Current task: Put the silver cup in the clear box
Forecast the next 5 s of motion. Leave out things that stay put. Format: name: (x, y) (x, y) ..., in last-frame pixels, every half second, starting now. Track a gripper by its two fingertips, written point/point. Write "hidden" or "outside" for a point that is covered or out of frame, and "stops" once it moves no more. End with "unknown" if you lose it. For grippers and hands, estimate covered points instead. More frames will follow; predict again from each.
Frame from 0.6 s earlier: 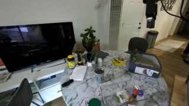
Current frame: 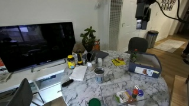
silver cup with colored stripes: (99, 75) (99, 75) (99, 75) (99, 75) (100, 75) (100, 74) (100, 72) (109, 72) (121, 74) (126, 78) (121, 84)
gripper: (143, 30)/(138, 30) (125, 50)/(118, 53) (123, 55)/(115, 58) (109, 59)/(103, 62) (106, 67)/(102, 70) (103, 69)/(102, 70) (100, 68)/(100, 69) (108, 65)/(108, 65) (117, 65)/(117, 65) (122, 68)/(122, 68) (117, 75)/(118, 75)

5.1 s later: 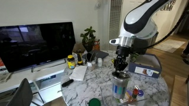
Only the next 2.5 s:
silver cup with colored stripes: (120, 85) (115, 86) (111, 88) (110, 90) (109, 92) (110, 95)
gripper: (117, 76)/(117, 76) (111, 79)/(111, 79) (109, 81)/(110, 81) (108, 82)/(108, 82) (106, 83)/(106, 83) (101, 80)/(104, 84)

